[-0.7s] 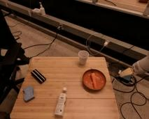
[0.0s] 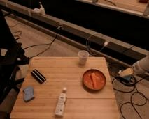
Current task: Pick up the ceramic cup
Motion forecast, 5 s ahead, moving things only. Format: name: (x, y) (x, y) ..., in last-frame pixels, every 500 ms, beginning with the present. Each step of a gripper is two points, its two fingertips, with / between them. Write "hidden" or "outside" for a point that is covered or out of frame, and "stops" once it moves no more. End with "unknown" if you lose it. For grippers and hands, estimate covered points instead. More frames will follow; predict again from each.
robot's right gripper: (122, 76)/(134, 74) (122, 76)/(134, 74) (122, 76)/(134, 74) (119, 72)/(131, 70) (103, 61)/(115, 60) (103, 61)/(115, 60) (93, 55)/(104, 55) (86, 51)/(96, 51) (86, 52)/(96, 51) (83, 51)/(94, 51) (83, 55)/(94, 55)

